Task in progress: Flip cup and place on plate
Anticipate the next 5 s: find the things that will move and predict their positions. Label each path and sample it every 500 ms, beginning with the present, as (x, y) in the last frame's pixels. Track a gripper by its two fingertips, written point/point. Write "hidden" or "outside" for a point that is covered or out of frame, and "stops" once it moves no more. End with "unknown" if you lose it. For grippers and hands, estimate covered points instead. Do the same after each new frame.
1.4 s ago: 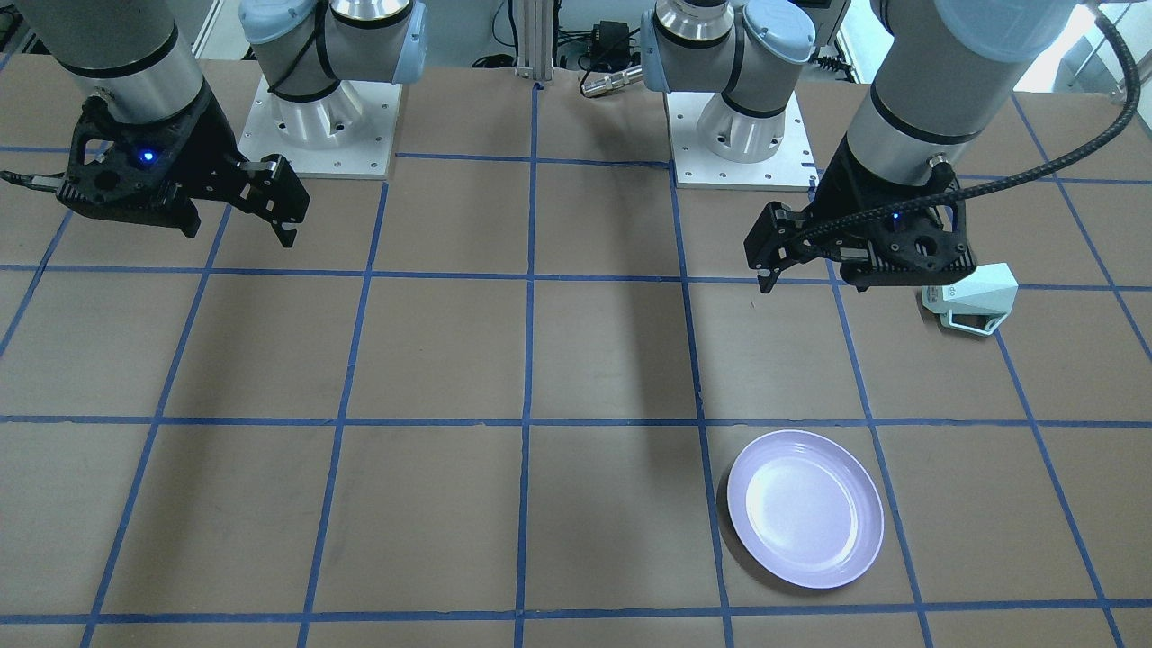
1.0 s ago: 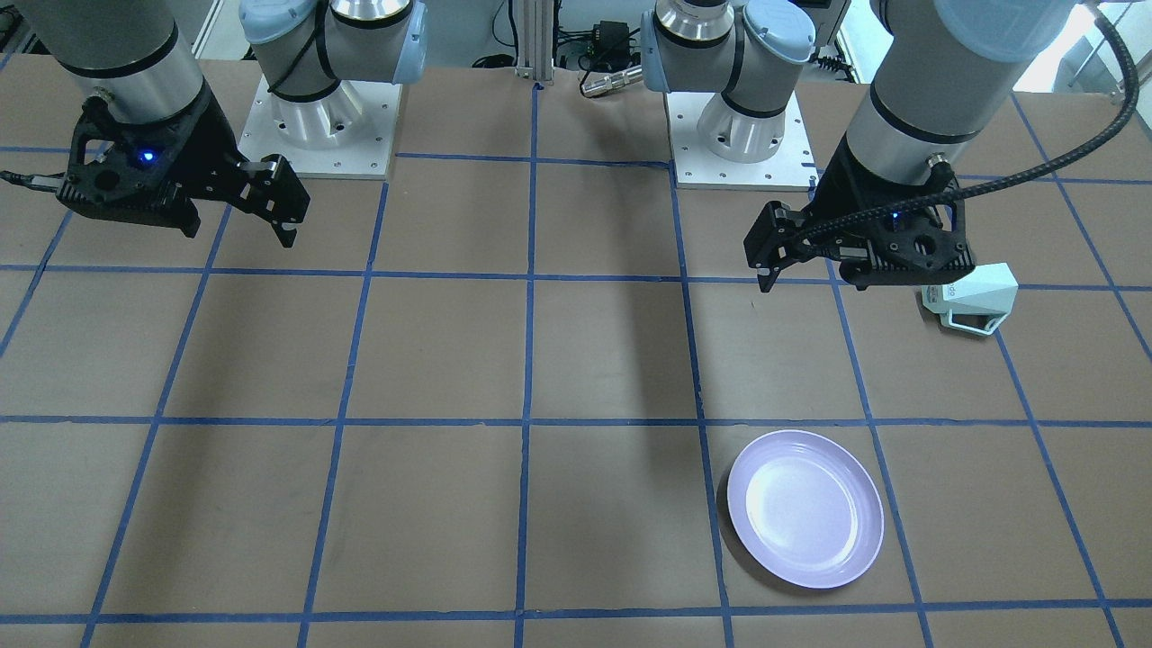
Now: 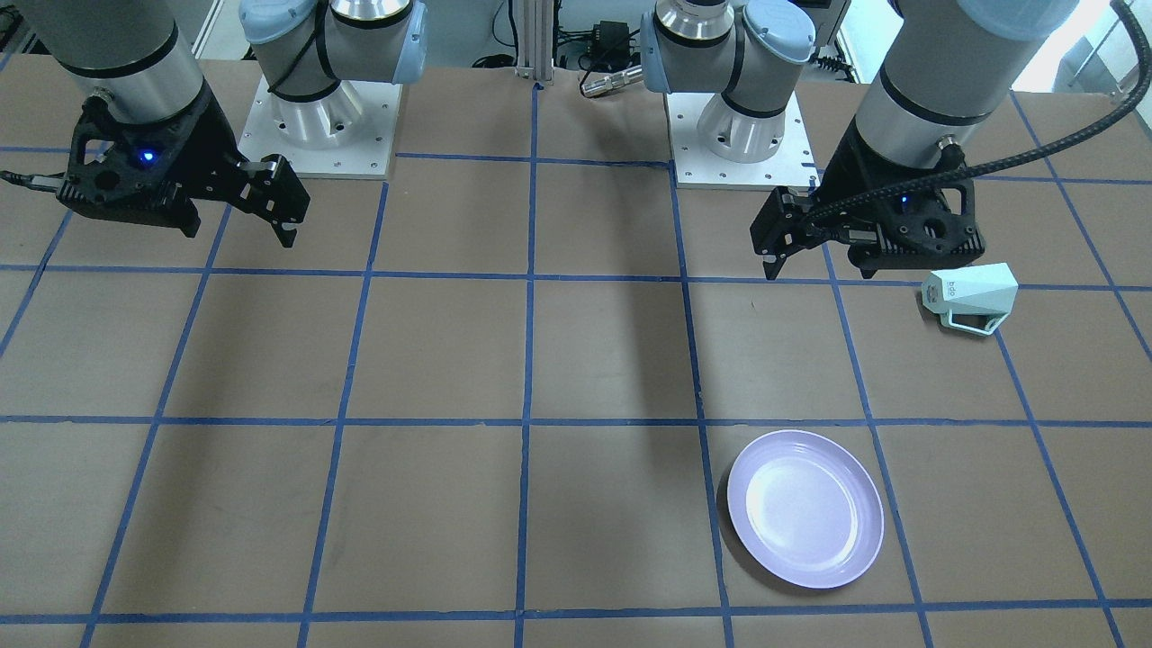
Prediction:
robot's left gripper: (857, 273)/(770, 275) (848, 264)/(763, 265) (846, 259)/(762, 260) (858, 262)/(775, 265) (938, 268)/(858, 276) (1046, 262)/(972, 272) (1121, 246)/(1061, 257) (1130, 255)/(1084, 259) (1104, 264)/(1068, 262) (1073, 277)/(1043, 270) (1039, 286)/(1014, 276)

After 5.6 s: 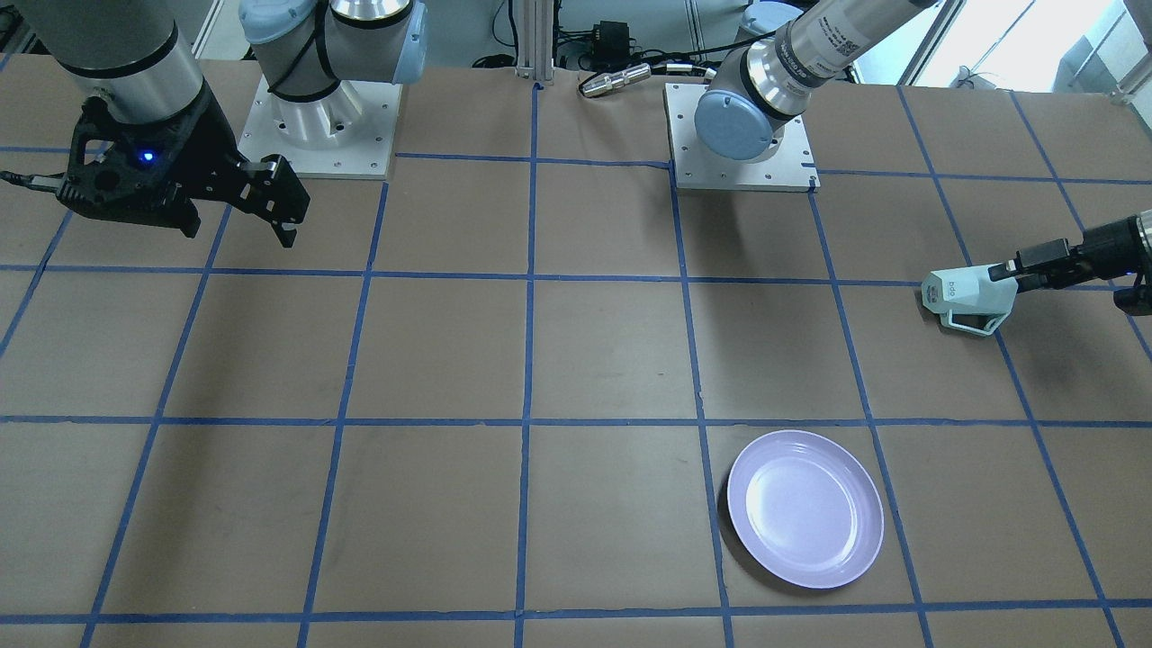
mint green faceted cup: (970, 297) (967, 298) (965, 300) (978, 303) (1014, 310) (1053, 318) (1071, 337) (1023, 390) (975, 443) (927, 464) (879, 484)
robot's left gripper: (1008, 286)/(987, 274) (990, 288)/(973, 277) (976, 297)/(966, 290) (980, 297)/(976, 294) (1013, 299)/(1010, 298) (1047, 298)/(1043, 298) (1079, 327)/(1073, 327) (1043, 378)/(1035, 379) (954, 426)/(946, 427) (876, 454)/(867, 455) (836, 468)/(827, 468)

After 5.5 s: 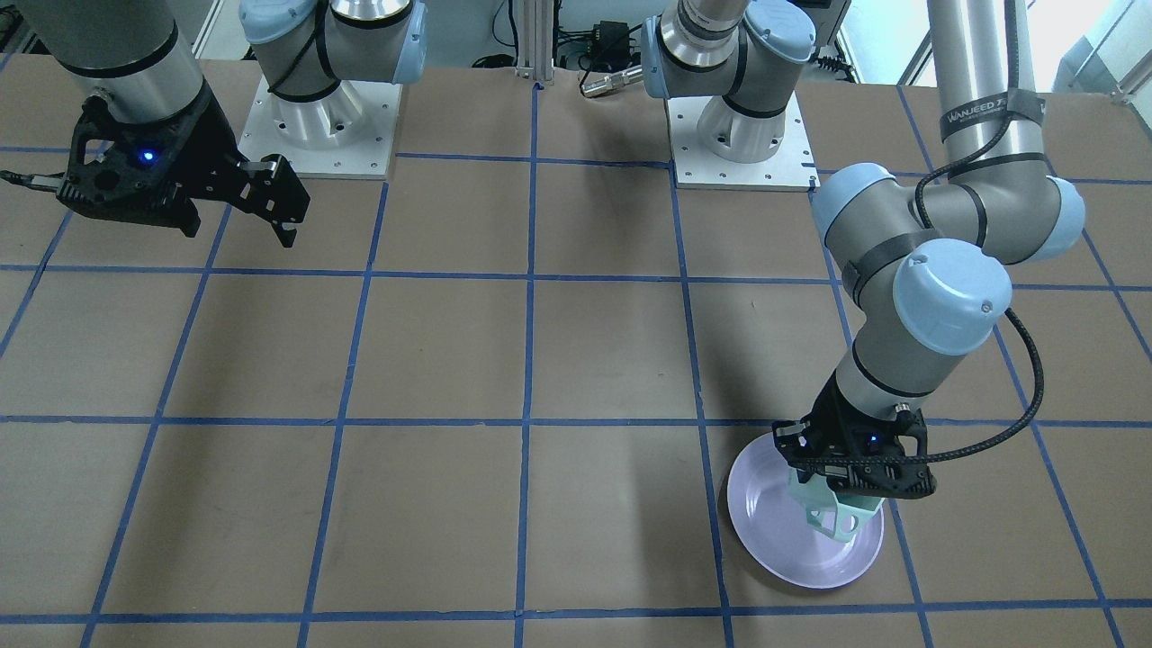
robot's left gripper: (812, 477)/(804, 477) (812, 480)/(804, 480) (809, 488)/(801, 487) (819, 487)/(783, 486) (845, 473)/(772, 474) (866, 456)/(788, 458) (890, 395)/(807, 405) (868, 340)/(785, 348) (848, 312)/(763, 318) stops

